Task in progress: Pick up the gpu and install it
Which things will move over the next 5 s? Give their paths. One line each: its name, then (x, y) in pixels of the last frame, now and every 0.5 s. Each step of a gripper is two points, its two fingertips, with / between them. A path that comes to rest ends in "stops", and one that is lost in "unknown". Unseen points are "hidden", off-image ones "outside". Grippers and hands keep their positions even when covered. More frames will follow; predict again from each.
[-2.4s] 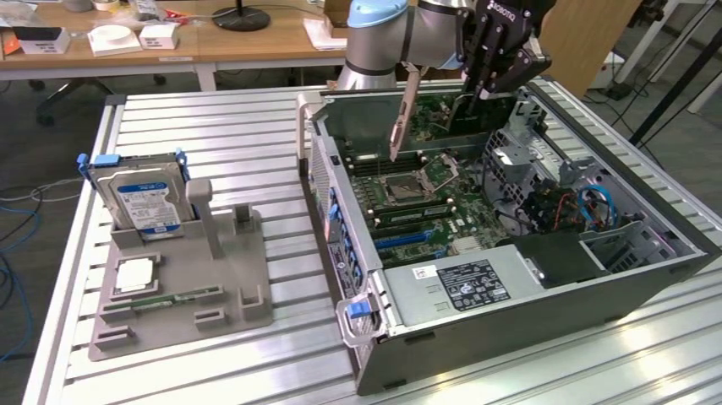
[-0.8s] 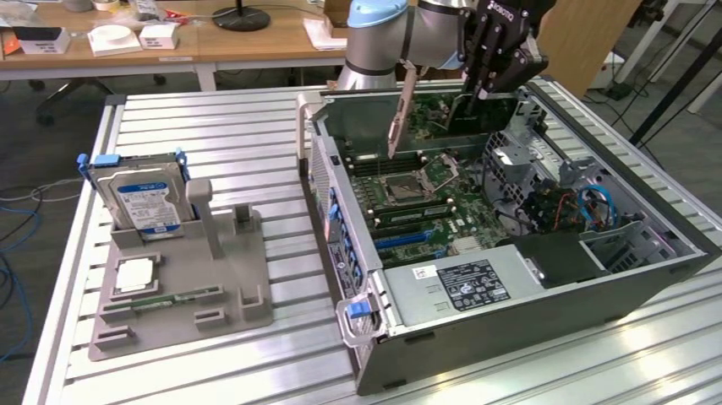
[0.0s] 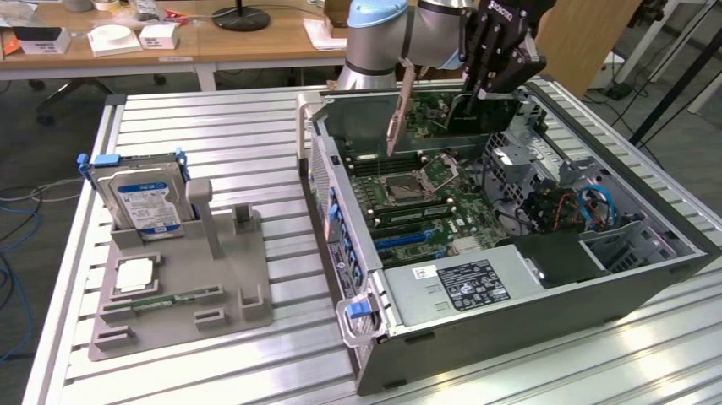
green graphics card: (452, 115) (452, 118) (452, 120) (451, 124) (449, 129) (448, 134) (447, 138) (445, 142) (444, 146) stops
gripper: (465, 106)/(471, 114) (465, 107)/(471, 115) (464, 111)/(470, 119) (463, 116)/(469, 124) (462, 122)/(468, 130) (461, 126)/(467, 134) (460, 130)/(466, 138) (459, 135)/(464, 143) (458, 138)/(463, 146) stops

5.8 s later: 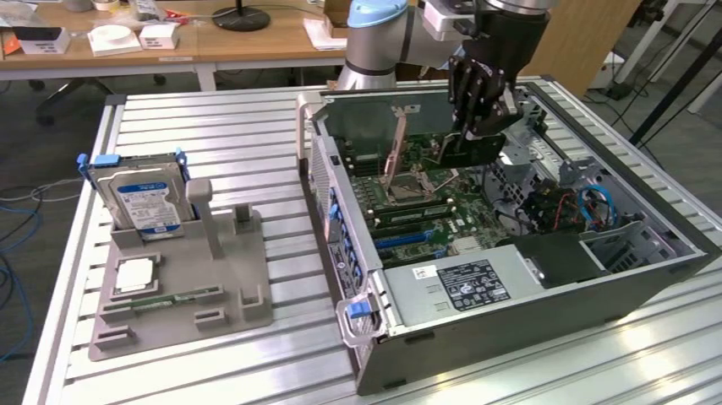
green graphics card: (442, 151) (441, 154) (440, 157) (438, 162) (435, 168) (433, 173) (431, 177) (429, 181) stops
gripper: (456, 143)/(461, 151) (456, 144)/(461, 152) (454, 149)/(460, 157) (452, 154)/(457, 162) (449, 160)/(454, 168) (446, 165)/(451, 173) (444, 170)/(449, 178) (443, 174)/(448, 182) stops

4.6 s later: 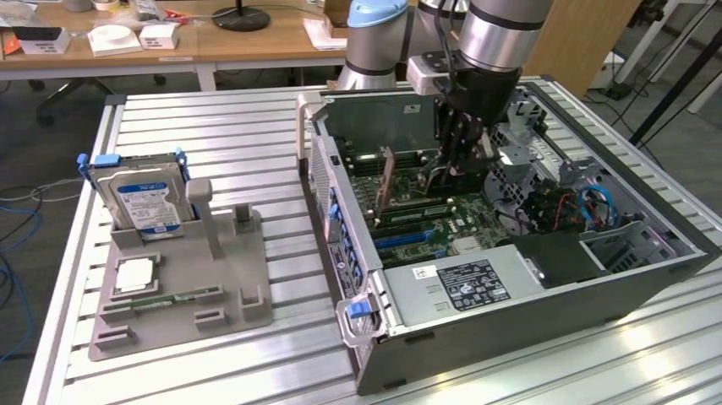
green graphics card: (429, 183) (428, 185) (427, 188) (427, 190) (427, 193) (426, 195) (425, 198) (424, 201) (423, 203) stops
gripper: (442, 176)/(447, 184) (442, 177)/(446, 186) (441, 180)/(445, 188) (441, 181)/(445, 189) (441, 184)/(445, 192) (441, 187)/(445, 196) (440, 191)/(445, 199) (439, 194)/(443, 203) (437, 197)/(442, 206) stops

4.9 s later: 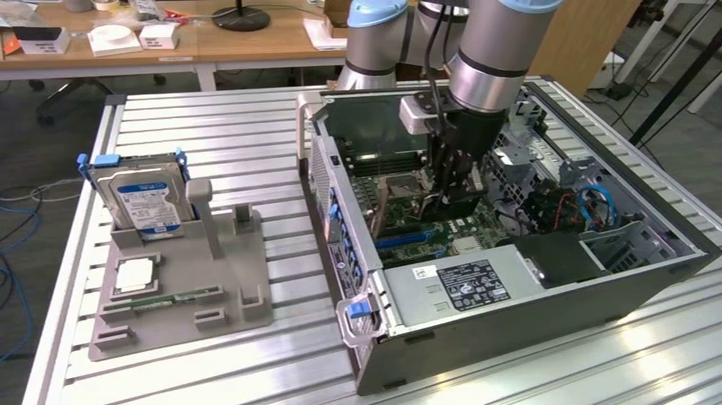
green graphics card: (421, 208) (421, 209) (421, 209) (420, 211) (418, 213) (417, 215) (415, 215) (412, 217) (408, 218) (404, 218) (399, 219)
gripper: (436, 202)/(440, 210) (435, 203)/(440, 211) (435, 203)/(440, 211) (435, 204)/(439, 212) (433, 206)/(437, 214) (430, 208)/(435, 216) (427, 209)/(431, 217) (425, 210)/(429, 218) (420, 211)/(424, 219) (417, 211)/(421, 220) (413, 212)/(417, 221)

